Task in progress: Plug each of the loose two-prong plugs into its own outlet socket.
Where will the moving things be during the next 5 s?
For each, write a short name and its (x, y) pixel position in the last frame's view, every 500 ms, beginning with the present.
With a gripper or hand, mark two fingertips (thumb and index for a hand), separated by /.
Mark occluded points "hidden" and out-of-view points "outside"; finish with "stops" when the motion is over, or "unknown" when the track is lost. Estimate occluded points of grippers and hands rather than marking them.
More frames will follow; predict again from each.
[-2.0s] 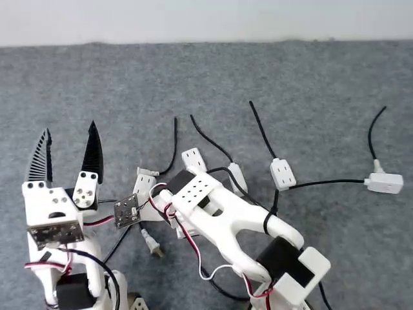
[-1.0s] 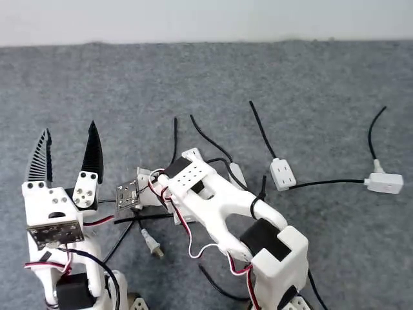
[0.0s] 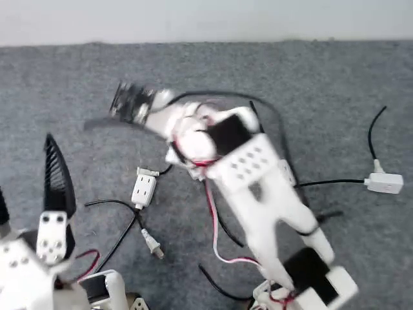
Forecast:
white two-prong plug with black cord: (176, 142) (192, 102) (172, 136) (166, 147) (160, 157) (155, 166) (157, 169) (176, 162) (217, 141) (253, 127) (284, 110)
left gripper: (0, 145)/(49, 134) (65, 147)/(120, 149) (131, 143)/(170, 170) (127, 143)/(167, 170) (124, 142)/(164, 170) (121, 142)/(163, 168) (122, 143)/(168, 161) (126, 142)/(172, 156) (131, 139)/(174, 154) (121, 131)/(163, 141) (112, 128)/(154, 133)
right gripper: (171, 147)/(177, 137) (179, 101)/(192, 87) (153, 135)/(164, 121) (153, 149)/(163, 134) (153, 163)/(162, 148) (154, 175)/(162, 159) (159, 179)/(166, 165) (177, 174)/(185, 160) (218, 154)/(227, 141) (251, 137)/(261, 127) (280, 115)/(290, 107)

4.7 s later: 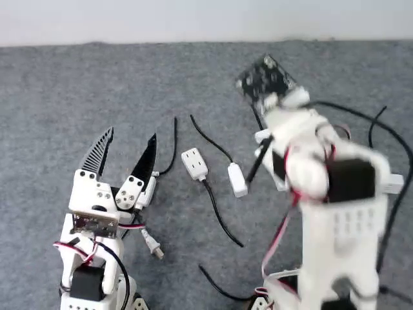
white two-prong plug with black cord: (266, 123) (292, 121) (298, 145) (292, 155) (296, 154) (296, 154) (292, 156) (290, 157) (290, 160) (306, 164) (336, 170)
white outlet socket with black cord: (283, 174) (283, 174) (283, 174) (283, 174) (283, 174) (282, 175) (282, 175) (281, 176) (283, 177) (294, 179) (314, 185)
right gripper: (263, 131)/(274, 122) (287, 126)/(298, 118) (293, 148)/(303, 141) (287, 157)/(297, 150) (291, 156)/(301, 150) (291, 156)/(302, 150) (287, 158)/(297, 151) (284, 159)/(295, 153) (285, 162)/(295, 156) (301, 165)/(311, 159) (330, 171)/(341, 165)

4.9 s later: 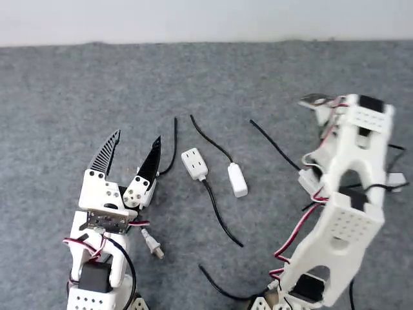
white two-prong plug with black cord: (332, 169) (348, 172) (343, 183) (341, 185) (341, 185) (341, 185) (341, 185) (341, 185) (341, 185) (336, 185) (330, 185)
white outlet socket with black cord: (312, 184) (321, 187) (323, 188) (323, 188) (323, 188) (323, 188) (323, 188) (323, 188) (323, 188) (319, 189) (316, 190)
left gripper: (120, 129)/(160, 136) (120, 129)/(160, 136) (120, 129)/(160, 136) (143, 134)/(182, 146) (117, 141)/(157, 150) (102, 153)/(139, 160) (110, 162)/(144, 169) (111, 163)/(145, 170) (112, 165)/(146, 172) (112, 163)/(145, 170) (112, 161)/(145, 169)
right gripper: (327, 170)/(338, 165) (343, 172)/(355, 167) (343, 172)/(364, 163) (311, 138)/(334, 125) (287, 161)/(311, 149) (284, 192)/(306, 183) (292, 191)/(312, 185) (292, 199)/(312, 194) (290, 204)/(308, 198) (282, 206)/(299, 200) (274, 208)/(290, 201)

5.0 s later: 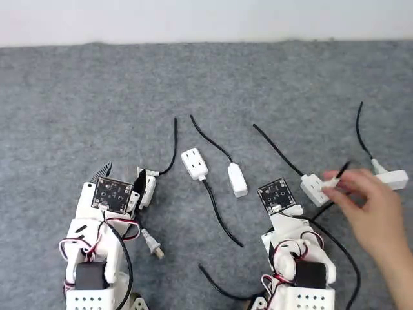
white two-prong plug with black cord: (330, 185) (328, 191) (328, 186) (373, 171) hidden hidden hidden hidden hidden hidden hidden
white outlet socket with black cord: (316, 190) (316, 189) (316, 185) (358, 173) (399, 160) (403, 158) stops
white socket and plug pair with black cords: (389, 180) (389, 180) (389, 180) (401, 180) hidden hidden hidden hidden hidden hidden hidden
left gripper: (112, 161)/(145, 169) (112, 161)/(145, 169) (112, 161)/(145, 169) (112, 161)/(145, 169) (112, 161)/(145, 169) (112, 161)/(145, 169) (112, 161)/(145, 169) (107, 164)/(141, 170) (93, 164)/(128, 165) (89, 162)/(124, 162) (94, 168)/(130, 167)
right gripper: (274, 208)/(290, 201) (274, 208)/(290, 201) (274, 208)/(290, 201) (274, 208)/(290, 201) (274, 208)/(290, 201) (274, 208)/(290, 201) (275, 207)/(292, 200) (287, 199)/(309, 193) (288, 176)/(312, 170) (236, 183)/(257, 171) (218, 189)/(239, 177)
human hand: (324, 190)/(325, 175) (327, 198)/(321, 186) (329, 192)/(323, 178) (373, 178)/(372, 166) outside outside outside outside outside outside outside

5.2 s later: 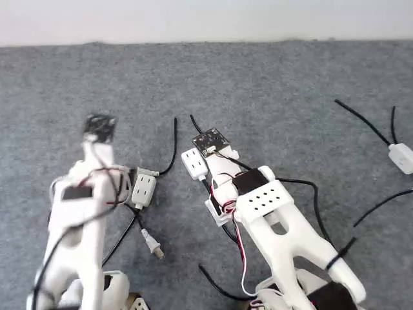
white two-prong plug with black cord: (152, 243) (152, 243) (152, 243) (152, 243) (152, 243) (152, 242) (153, 241) (149, 231) (134, 213) (120, 195) (98, 162)
left gripper: (97, 171)/(134, 170) (117, 199)/(154, 209) (123, 211)/(158, 215) (128, 223)/(162, 222) (134, 236)/(166, 229) (138, 241)/(168, 233) (142, 242)/(163, 234) (138, 231)/(150, 224) (125, 211)/(136, 206) (112, 190)/(123, 187) (91, 157)/(102, 155)

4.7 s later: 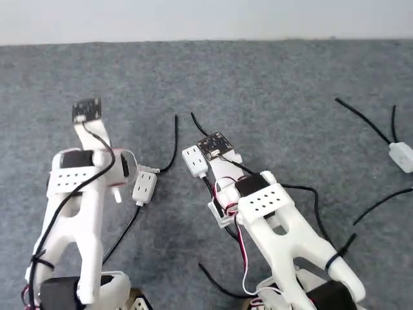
white two-prong plug with black cord: (114, 187) (87, 145) (60, 103) (40, 149) (52, 169) (29, 139) (75, 146) (140, 163) (193, 178) (198, 181) (202, 184)
left gripper: (107, 182)/(117, 180) (80, 141)/(92, 138) (53, 100)/(67, 97) (33, 148)/(49, 143) (42, 173)/(56, 168) (17, 149)/(32, 142) (62, 153)/(77, 149) (127, 164)/(141, 166) (180, 173)/(194, 180) (187, 175)/(200, 182) (193, 177)/(205, 183)
right gripper: (218, 195)/(239, 182) (219, 194)/(240, 181) (220, 193)/(241, 180) (221, 192)/(241, 180) (210, 190)/(232, 175) (165, 171)/(197, 150) (167, 184)/(199, 155) (181, 206)/(211, 170) (193, 224)/(221, 182) (201, 216)/(232, 176) (208, 209)/(243, 170)

